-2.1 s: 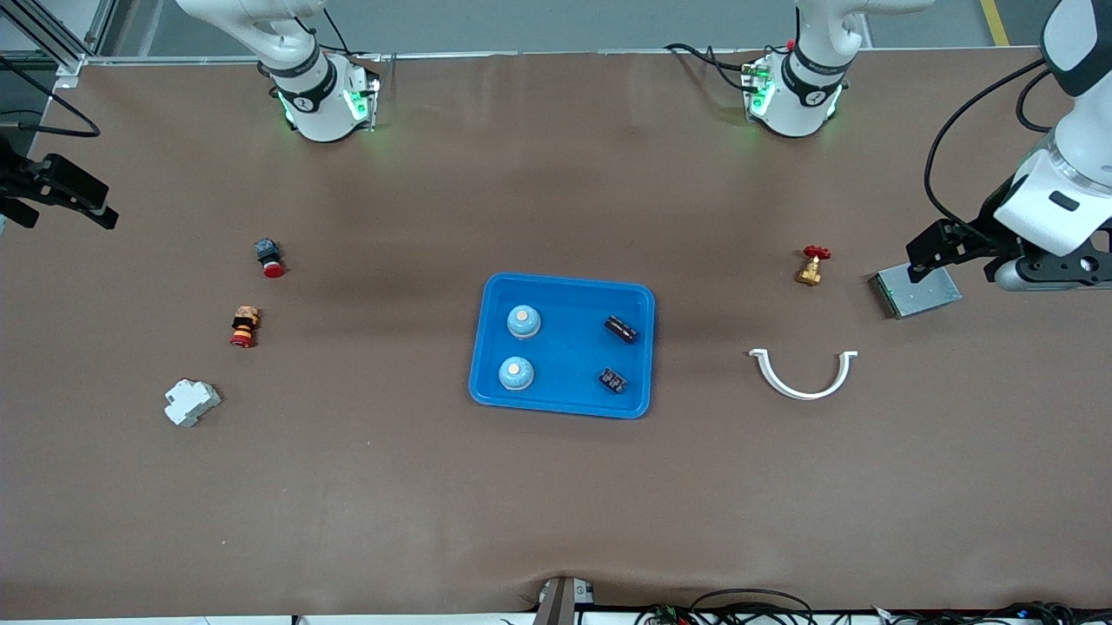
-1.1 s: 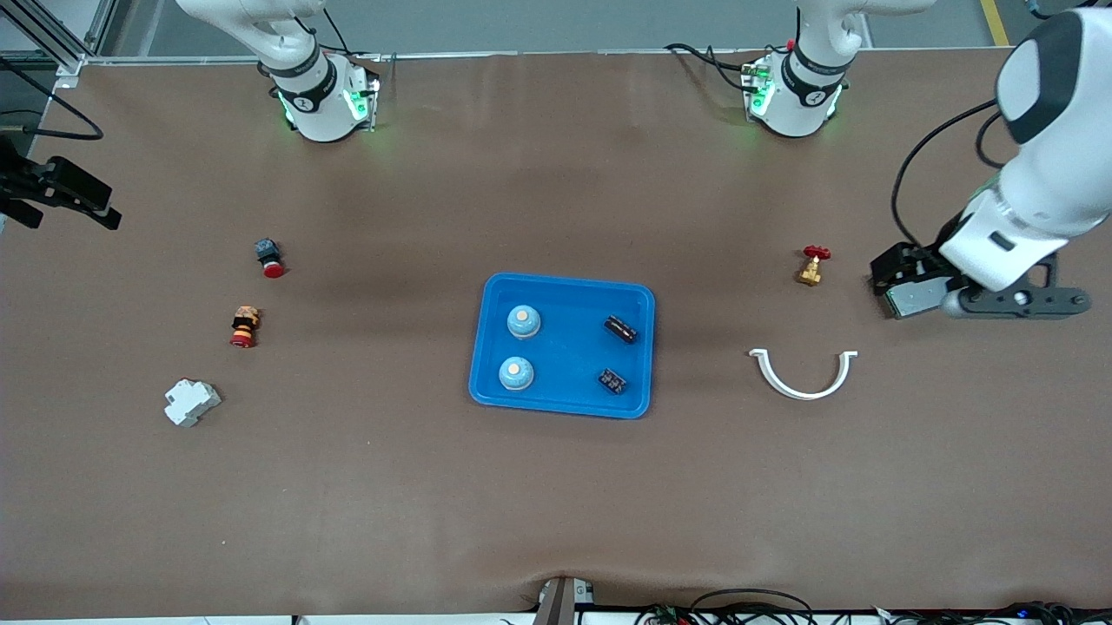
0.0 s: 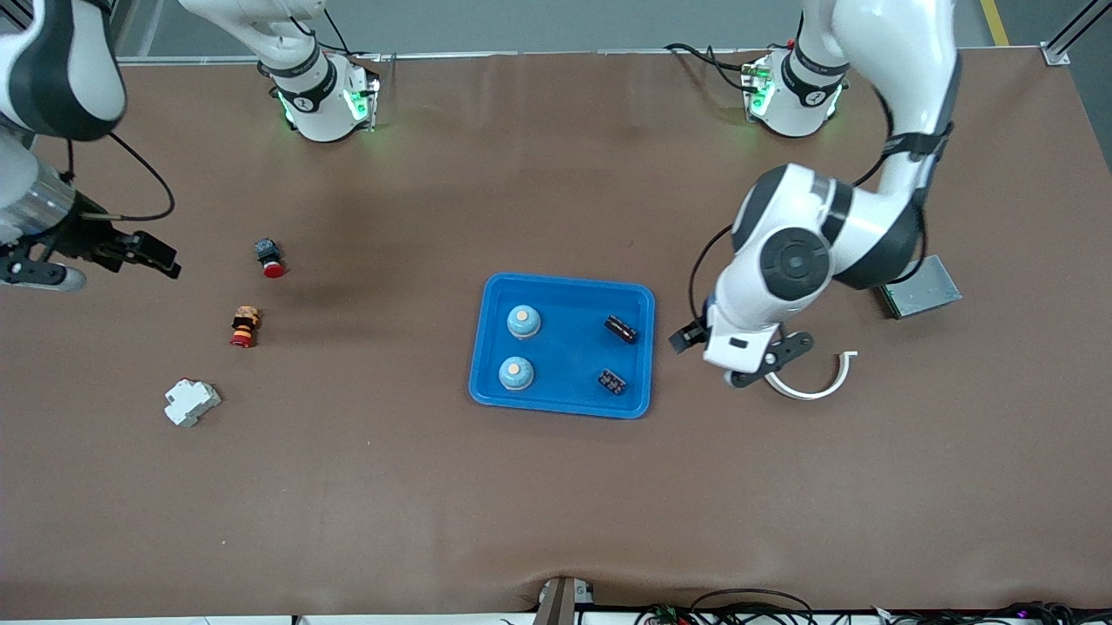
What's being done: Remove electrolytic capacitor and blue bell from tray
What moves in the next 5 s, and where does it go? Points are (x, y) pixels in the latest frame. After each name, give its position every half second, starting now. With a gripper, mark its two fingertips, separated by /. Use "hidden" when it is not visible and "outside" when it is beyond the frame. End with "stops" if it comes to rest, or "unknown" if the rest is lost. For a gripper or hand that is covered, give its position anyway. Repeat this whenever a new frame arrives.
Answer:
robot's left gripper: (685, 341)/(731, 315) (651, 375)/(683, 337) (612, 386)/(634, 346) (613, 396)/(634, 356) (605, 388)/(627, 351) (600, 388)/(623, 351) (602, 387)/(619, 360) (606, 381)/(614, 368) (605, 381)/(614, 368) (648, 358)/(660, 346) (724, 330)/(740, 322)
robot's right gripper: (121, 267)/(175, 273) (157, 285)/(205, 289) (175, 300)/(222, 302) (262, 300)/(304, 312) (410, 269)/(446, 290) (476, 286)/(510, 313) (497, 303)/(529, 332) (506, 300)/(538, 328) (512, 306)/(534, 325) (518, 314)/(530, 325) (508, 309)/(533, 332)

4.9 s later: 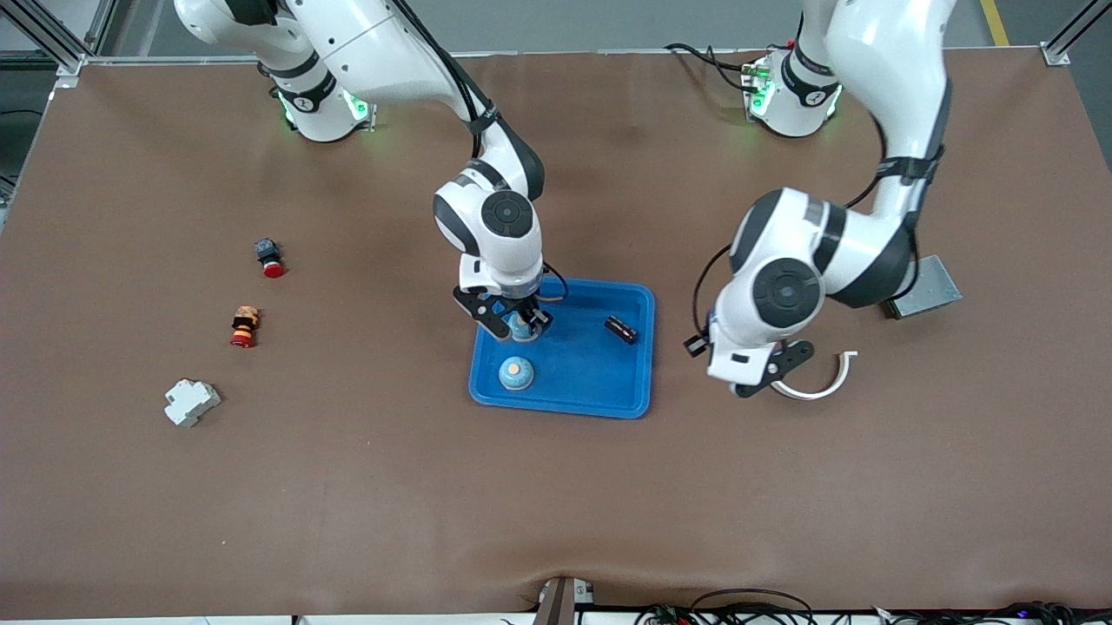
light blue bell: (523, 325) (520, 326) (521, 326) (521, 326) (505, 326) (435, 321) (365, 316) (312, 312) (309, 314) (317, 318) (321, 321)
robot's left gripper: (704, 339)/(720, 329) (774, 312)/(792, 308) (815, 335)/(833, 333) (801, 349)/(818, 347) (794, 345)/(810, 344) (791, 345)/(808, 343) (790, 343)/(806, 341) (782, 346)/(818, 342) (771, 341)/(817, 330) (748, 314)/(795, 295) (719, 338)/(754, 299)
robot's right gripper: (512, 311)/(532, 330) (499, 312)/(531, 339) (507, 316)/(533, 338) (514, 317)/(536, 336) (492, 318)/(517, 337) (394, 307)/(424, 322) (347, 303)/(376, 313) (298, 304)/(326, 314) (300, 308)/(326, 318) (303, 312)/(329, 322) (308, 313)/(350, 327)

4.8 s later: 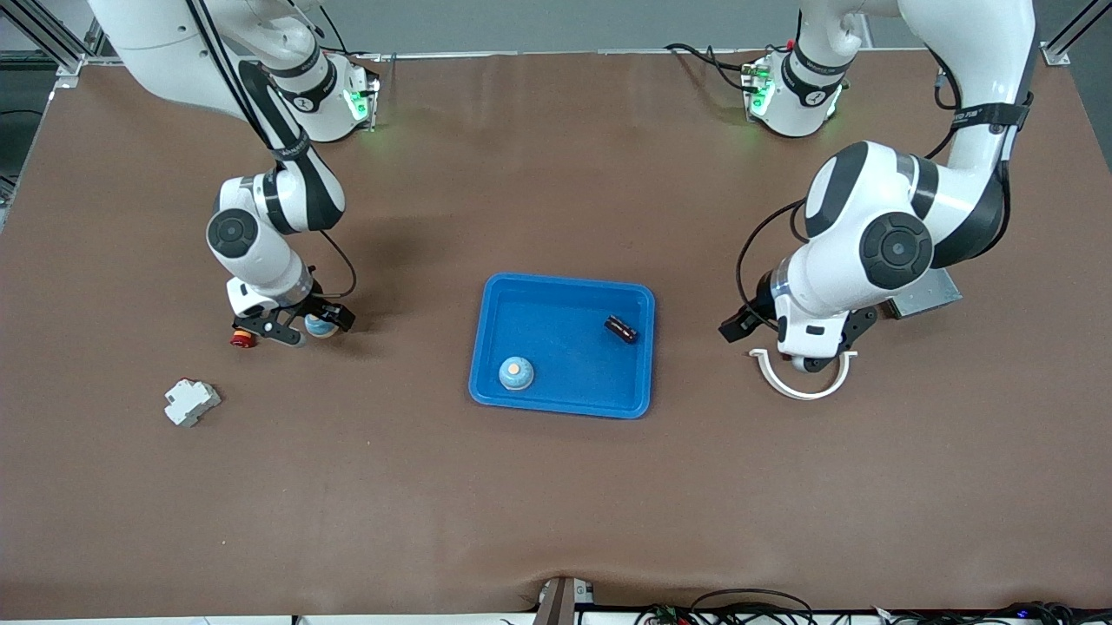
light blue bell: (516, 373) (516, 373) (516, 373) (516, 373) (516, 373) (516, 373) (516, 373) (518, 373) (470, 369) (392, 363) (323, 362)
robot's left gripper: (728, 326)/(768, 293) (690, 353)/(718, 310) (614, 356)/(635, 313) (600, 358)/(622, 319) (600, 359)/(622, 321) (601, 360)/(622, 324) (607, 351)/(615, 337) (607, 358)/(615, 344) (654, 353)/(665, 339) (736, 352)/(751, 340) (780, 383)/(796, 373)
robot's right gripper: (305, 313)/(344, 326) (332, 315)/(376, 336) (412, 329)/(450, 357) (465, 350)/(499, 381) (491, 357)/(524, 388) (499, 356)/(532, 387) (497, 359)/(529, 388) (507, 366)/(528, 386) (502, 361)/(526, 380) (402, 362)/(432, 377) (294, 359)/(324, 368)

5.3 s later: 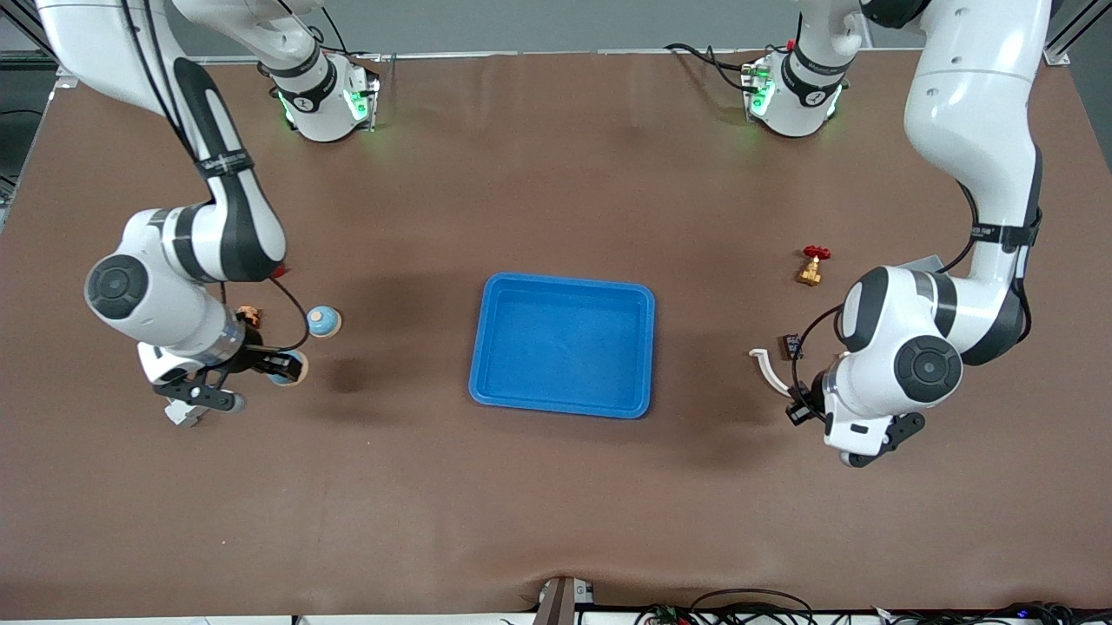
light blue bell: (288, 366) (283, 389) (296, 396) (338, 391) (391, 366) (419, 347) (426, 337) (420, 314) (388, 292) (375, 294) (371, 301)
robot's left gripper: (797, 408)/(812, 398) (796, 428)/(810, 418) (792, 429)/(806, 420) (791, 430)/(806, 419) (786, 439)/(823, 415) (863, 440)/(913, 427) (911, 411)/(967, 401) (931, 313)/(993, 306) (935, 239)/(999, 233) (903, 202)/(973, 203) (910, 207)/(981, 208)
robot's right gripper: (264, 369)/(294, 376) (260, 390)/(288, 396) (272, 399)/(299, 405) (323, 392)/(349, 400) (366, 368)/(391, 377) (400, 347)/(425, 355) (410, 337)/(435, 344) (405, 308)/(431, 316) (375, 279)/(401, 287) (364, 280)/(389, 289) (353, 291)/(380, 302)

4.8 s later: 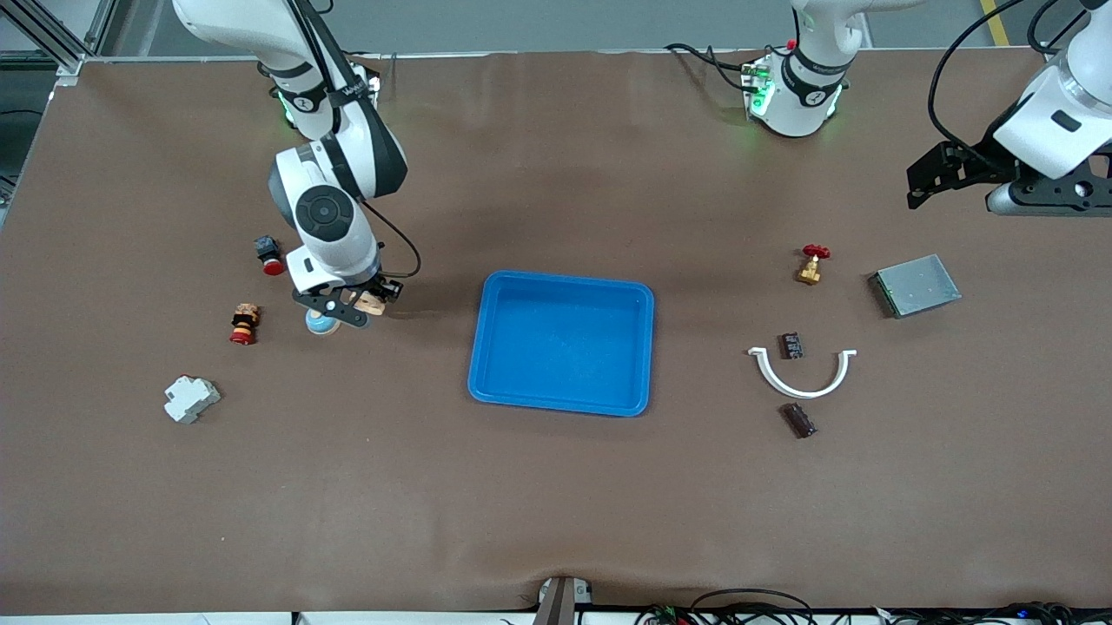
light blue bell: (368, 300) (376, 301) (384, 305) (379, 313) (367, 320) (370, 321) (374, 321) stops
robot's left gripper: (911, 204)/(983, 206) (924, 204)/(996, 204) (933, 197)/(1007, 195) (926, 193)/(997, 193) (925, 194)/(996, 194) (922, 197)/(993, 197) (922, 197)/(993, 197) (922, 215)/(994, 215) (921, 217)/(992, 218) (918, 217)/(989, 218) (914, 210)/(984, 211)
robot's right gripper: (357, 287)/(383, 297) (360, 289)/(383, 302) (376, 292)/(398, 307) (369, 301)/(392, 314) (350, 320)/(370, 331) (358, 322)/(377, 333) (365, 320)/(395, 336) (363, 313)/(400, 333) (361, 288)/(401, 308) (335, 298)/(379, 318) (262, 318)/(315, 332)

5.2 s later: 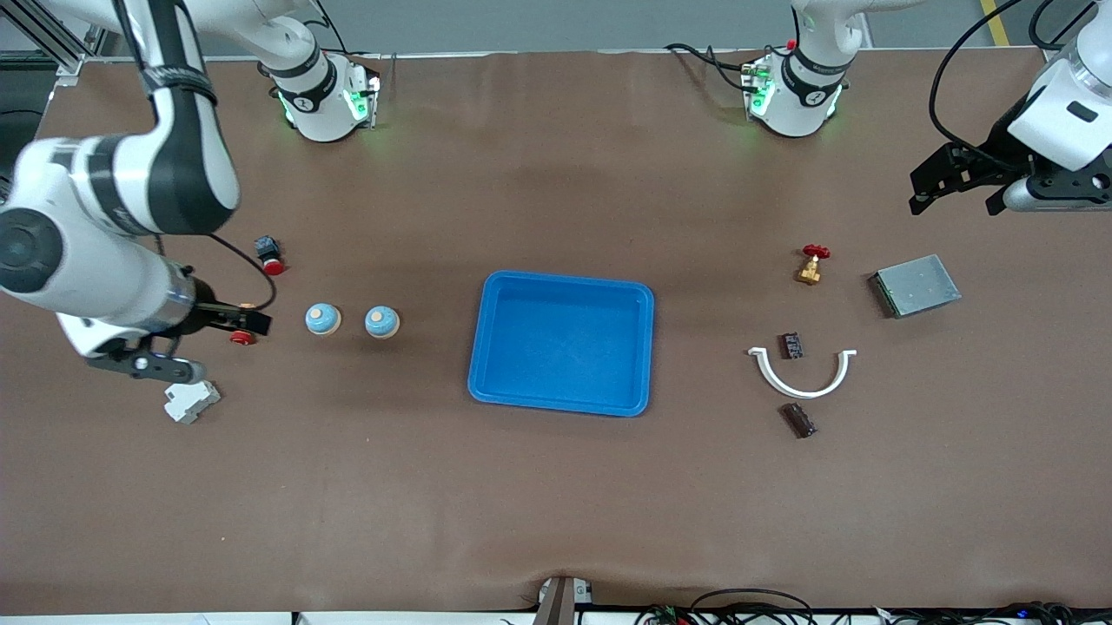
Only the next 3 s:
robot's left gripper: (914, 210)/(984, 210) (915, 223)/(984, 223) (897, 231)/(967, 234) (901, 238)/(971, 240) (903, 249)/(973, 251) (908, 291)/(977, 291) (934, 304)/(1004, 302)
robot's right gripper: (201, 317)/(259, 328) (100, 310)/(165, 319) (45, 273)/(112, 283) (24, 230)/(94, 238) (24, 224)/(94, 232) (30, 212)/(100, 219) (35, 212)/(104, 219)

